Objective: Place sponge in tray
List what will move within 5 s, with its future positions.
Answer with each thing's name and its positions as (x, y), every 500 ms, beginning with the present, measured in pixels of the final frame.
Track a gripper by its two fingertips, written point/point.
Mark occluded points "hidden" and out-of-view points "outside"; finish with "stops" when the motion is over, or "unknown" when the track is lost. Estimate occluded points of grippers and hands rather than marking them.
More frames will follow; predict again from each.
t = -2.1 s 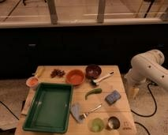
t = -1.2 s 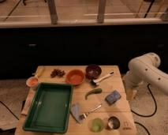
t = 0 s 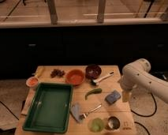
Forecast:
robot's right gripper: (125, 103)/(119, 85) (124, 103)/(118, 86) (124, 104)/(117, 87) (124, 104)/(116, 87) (123, 104)/(115, 88) (123, 104)/(114, 88) (123, 105)/(113, 89) (122, 105)/(112, 90) (123, 105)/(112, 90) (123, 105)/(112, 91) (124, 105)/(111, 91)

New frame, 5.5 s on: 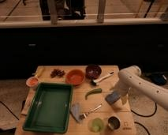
robot's right gripper: (124, 105)/(111, 92) (123, 105)/(111, 93) (123, 105)/(111, 94) (122, 105)/(111, 94) (122, 105)/(112, 95) (121, 104)/(113, 96) (119, 101)/(115, 97) (121, 103)/(113, 95) (121, 103)/(112, 94) (122, 104)/(110, 93) (122, 104)/(110, 92)

